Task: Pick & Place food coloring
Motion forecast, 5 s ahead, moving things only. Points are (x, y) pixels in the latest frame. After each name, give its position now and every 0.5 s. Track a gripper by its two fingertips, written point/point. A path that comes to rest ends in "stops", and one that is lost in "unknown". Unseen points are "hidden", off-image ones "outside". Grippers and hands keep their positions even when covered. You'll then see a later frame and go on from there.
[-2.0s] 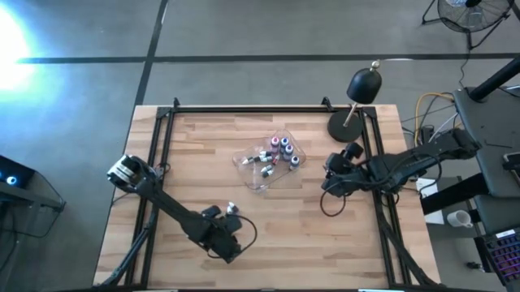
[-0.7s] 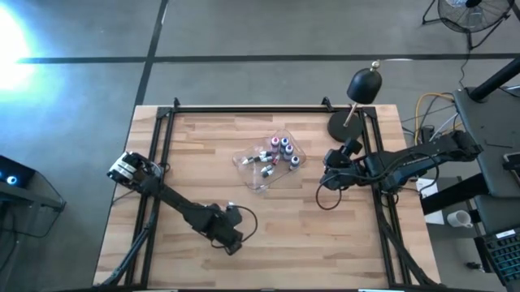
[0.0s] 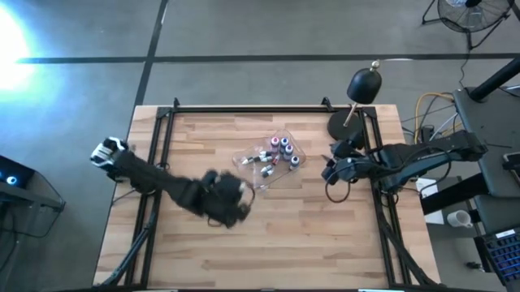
small food coloring bottle with red cap: hidden (230, 213) (230, 213) hidden hidden hidden hidden hidden (284, 170) stops
robot's left gripper: (242, 191)/(243, 191) (257, 149)/(262, 153) (234, 196)/(241, 200) (226, 217)/(234, 217) (226, 215)/(235, 215) (226, 214)/(232, 214) (229, 202)/(230, 202) (258, 143)/(263, 144) (247, 184)/(251, 191) (236, 203)/(233, 211) (238, 201)/(234, 209)

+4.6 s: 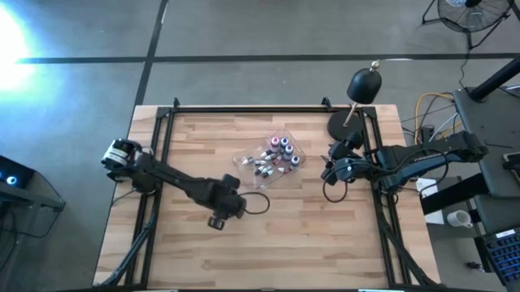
robot's left gripper: (235, 201)/(232, 209) (235, 202)/(232, 209) (236, 205)/(235, 209) (234, 201)/(233, 202) (261, 155)/(261, 156) (259, 135)/(264, 142) (267, 130)/(272, 136) (286, 144)/(288, 151) (283, 166)/(283, 172) (247, 166)/(246, 171) (207, 171)/(202, 177)
robot's right gripper: (322, 156)/(329, 146) (320, 155)/(328, 146) (321, 155)/(328, 146) (320, 154)/(328, 145) (319, 152)/(326, 142) (319, 151)/(326, 140) (313, 141)/(318, 131) (346, 150)/(349, 140) (378, 170)/(371, 160) (350, 167)/(347, 158) (333, 161)/(333, 154)

